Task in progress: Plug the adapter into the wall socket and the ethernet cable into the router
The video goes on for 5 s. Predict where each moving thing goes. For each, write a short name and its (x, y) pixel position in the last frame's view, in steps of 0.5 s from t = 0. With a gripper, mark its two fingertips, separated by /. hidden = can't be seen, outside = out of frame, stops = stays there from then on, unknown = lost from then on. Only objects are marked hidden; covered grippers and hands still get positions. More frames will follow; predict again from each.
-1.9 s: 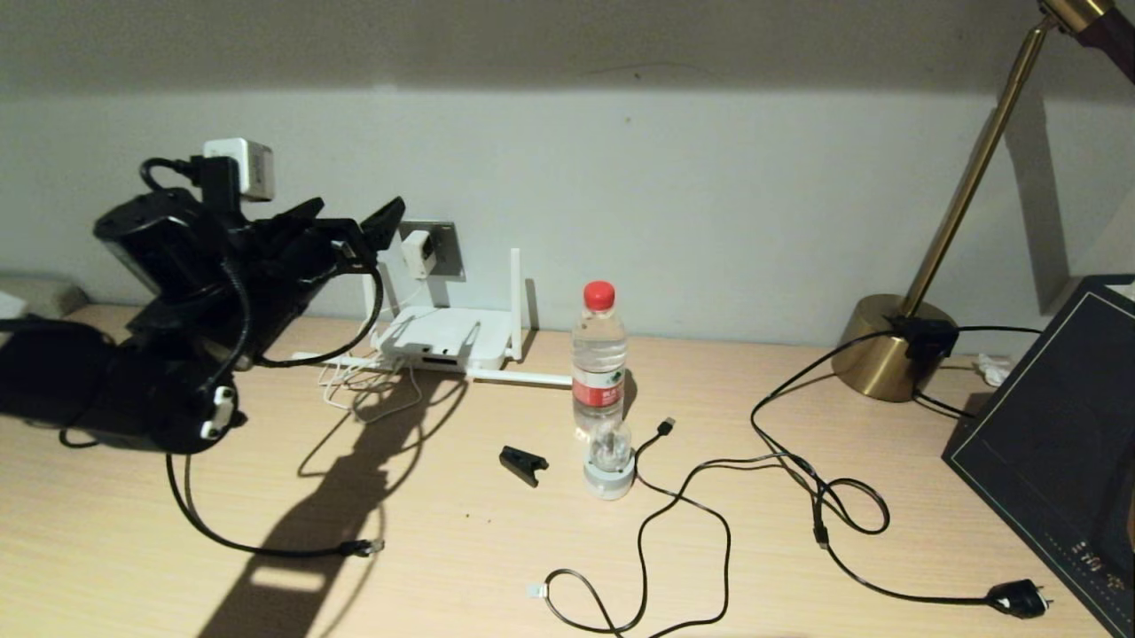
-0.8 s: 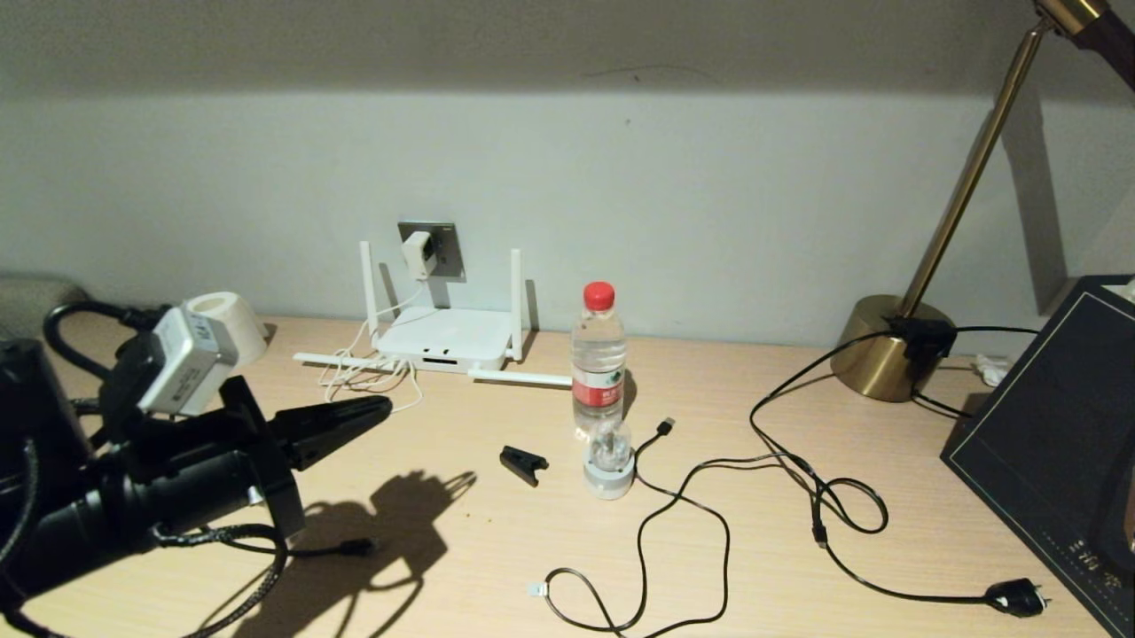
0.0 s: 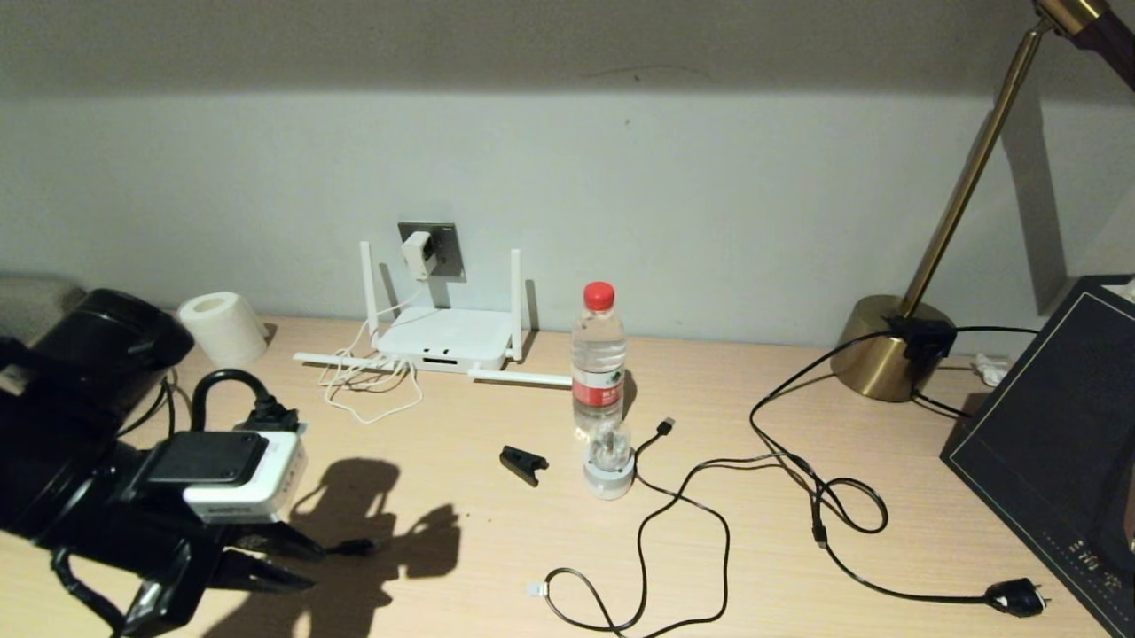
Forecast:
black ethernet cable: (188, 482) (188, 482) (188, 482) (188, 482) (188, 482) (188, 482) (188, 482) (188, 482) (188, 482) (190, 473) (195, 453)
robot's left gripper: (326, 547)/(321, 565) (346, 525)/(315, 611) (352, 514)/(316, 607) (358, 525)/(320, 620) (367, 520)/(334, 612) (367, 502)/(339, 592) (377, 492)/(358, 579) (369, 497)/(349, 586) (361, 497)/(341, 586) (357, 518)/(346, 564) (352, 542)/(351, 545)

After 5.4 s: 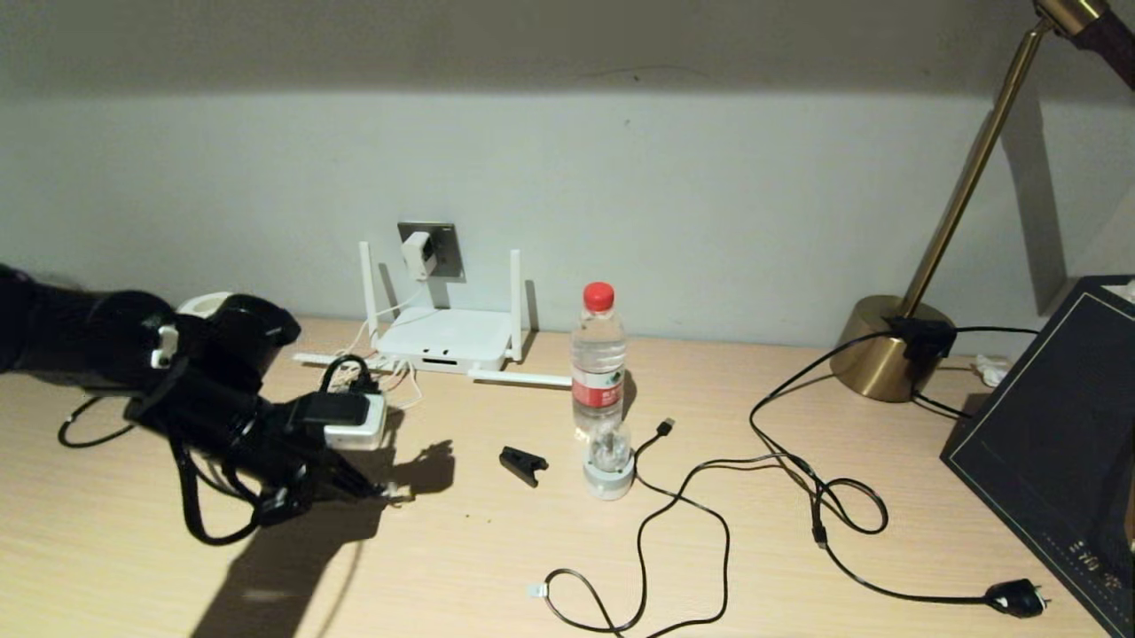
black ethernet cable: (199, 438) (237, 376) (244, 360) (248, 369) (275, 366) (301, 355) (318, 346) (329, 342) (337, 340) (345, 345) (350, 354)
robot's left gripper: (369, 485)/(368, 489) (423, 369)/(423, 373) (425, 356)/(424, 361) (422, 392)/(422, 397) (493, 355)/(493, 361) (546, 328)/(546, 333) (574, 302)/(574, 308) (598, 282)/(598, 288) (610, 266)/(609, 273) (645, 280)/(644, 287) (649, 298)/(648, 305)
robot's right gripper: outside outside outside outside outside (889, 370)/(890, 369) (740, 330)/(741, 329) (690, 322)/(712, 315) (667, 316)/(704, 309) (650, 307)/(693, 300) (648, 308)/(693, 301)

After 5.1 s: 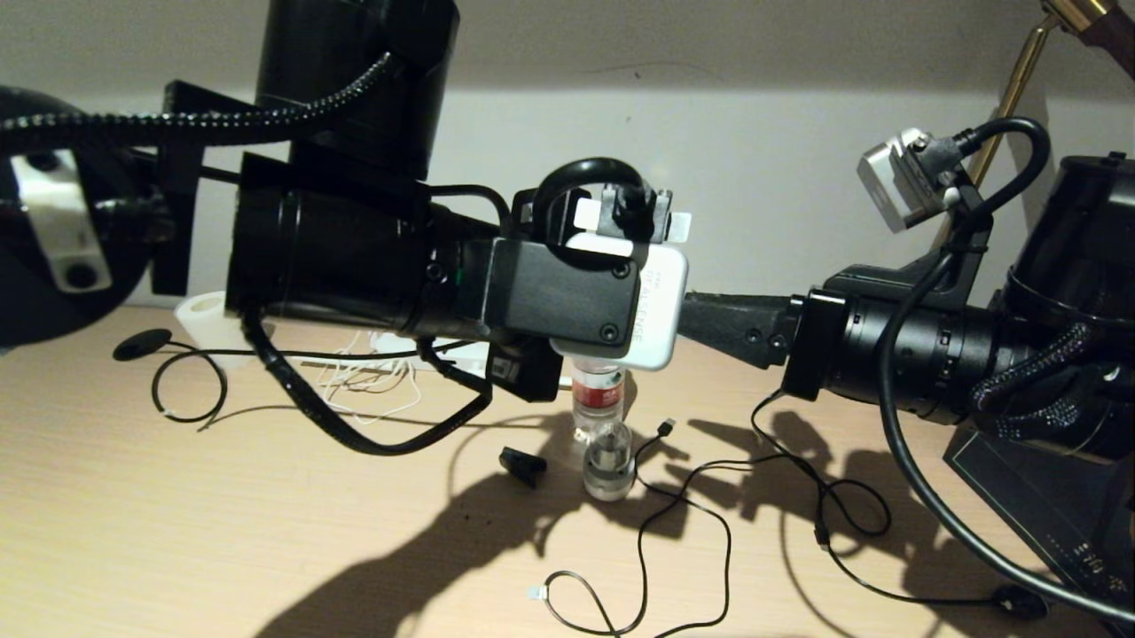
black ethernet cable: (351, 356) (351, 356) (351, 354) (355, 350) (360, 346) (364, 342) (371, 336) (378, 330) (384, 320) (389, 298) (395, 299)
robot's left gripper: (649, 300)/(647, 307) (649, 297)/(648, 304) (650, 295)/(649, 302) (650, 300)/(649, 306) (659, 285)/(650, 337) (626, 180)/(618, 304) (562, 132)/(570, 284) (564, 145)/(577, 322) (600, 120)/(616, 316) (638, 95)/(653, 303) (638, 100)/(654, 303)
robot's right gripper: (648, 308)/(694, 301) (645, 312)/(691, 303) (649, 313)/(681, 306) (662, 312)/(666, 312) (663, 316)/(667, 315) (680, 276)/(683, 282) (616, 254)/(617, 265) (640, 243)/(640, 255) (670, 215)/(668, 229) (662, 189)/(661, 205) (684, 205)/(682, 222)

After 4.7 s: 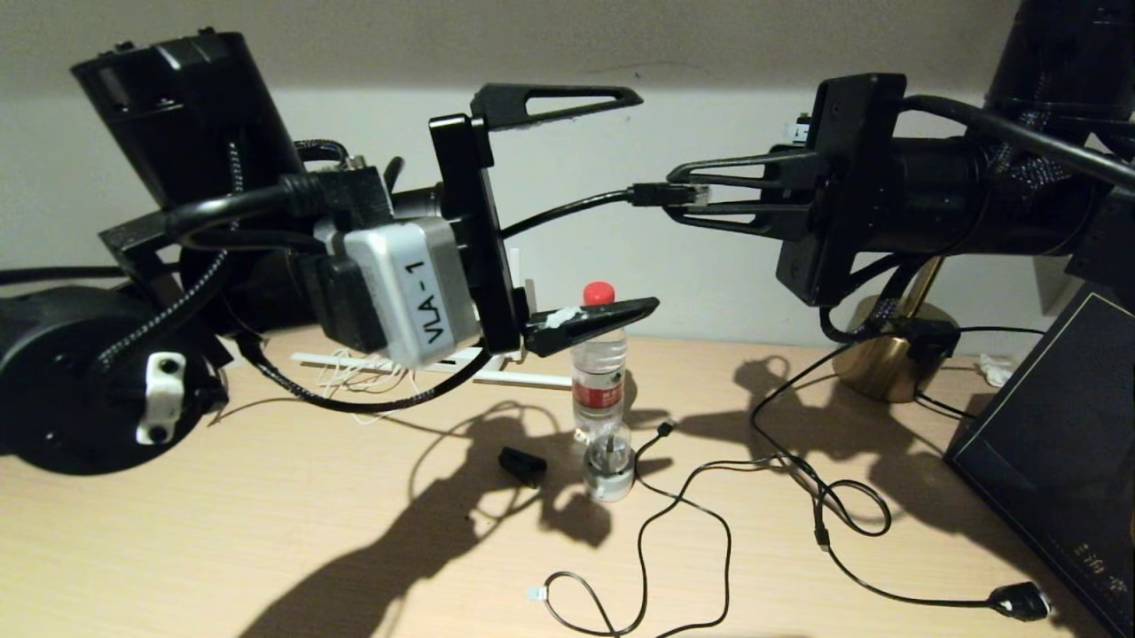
black ethernet cable: (390, 291) (397, 301) (399, 306) (398, 310) (395, 314) (394, 315) (392, 317) (388, 320) (291, 322) (191, 356) (142, 404)
robot's left gripper: (640, 103)/(653, 306) (639, 101)/(654, 302) (637, 127)/(650, 321) (651, 132)/(662, 332) (656, 135)/(666, 334) (661, 210)/(665, 281) (662, 246)/(662, 255) (660, 251)/(660, 261) (543, 241)/(545, 249) (380, 188)/(383, 191) (326, 268)/(328, 268)
robot's right gripper: (671, 185)/(670, 203) (688, 214)/(686, 231) (689, 212)/(687, 230) (683, 221)/(681, 238) (678, 228)/(677, 245) (672, 232)/(671, 249) (671, 236)/(669, 253) (669, 211)/(664, 283) (736, 135)/(711, 281) (873, 239)/(901, 296) (1082, 418)/(1130, 418)

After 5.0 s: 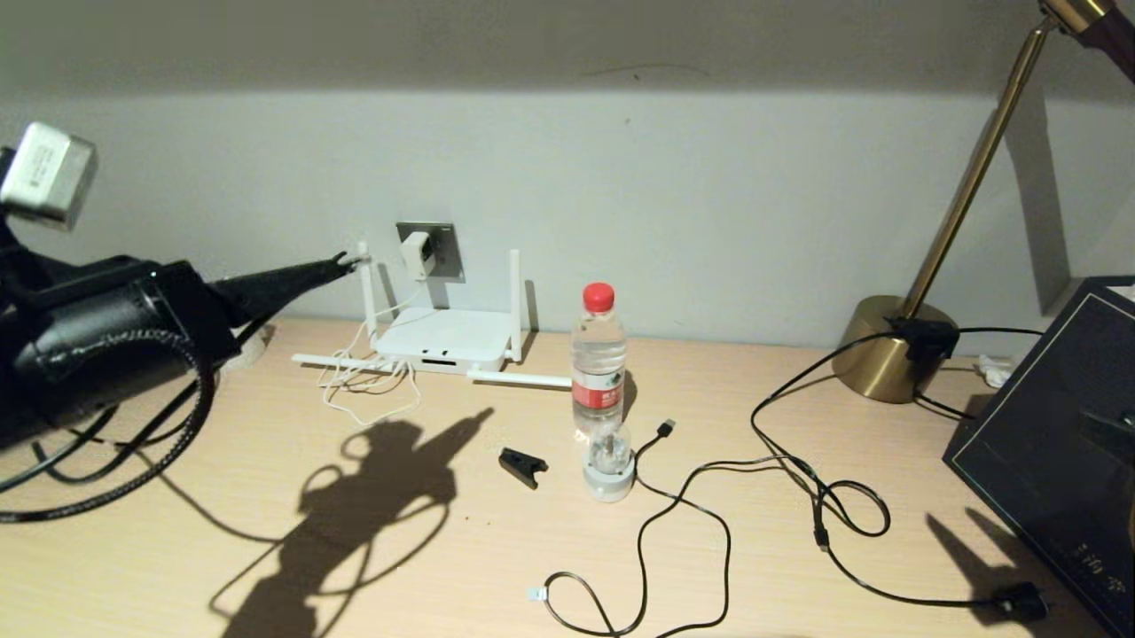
black ethernet cable: (142, 404) (130, 450) (144, 488) (160, 514) (167, 517) (171, 508) (176, 480) (183, 453) (207, 447) (231, 436) (238, 436)
robot's left gripper: (326, 268)/(328, 268) (326, 334)/(329, 334) (336, 386)/(338, 385) (358, 415)/(361, 415) (373, 435)/(376, 435) (379, 433)/(382, 433) (395, 405)/(398, 405) (388, 389)/(392, 389) (394, 385)/(397, 385) (404, 372)/(406, 372) (412, 376)/(415, 376)
robot's right gripper: (1082, 418)/(1130, 418) outside outside outside outside stops

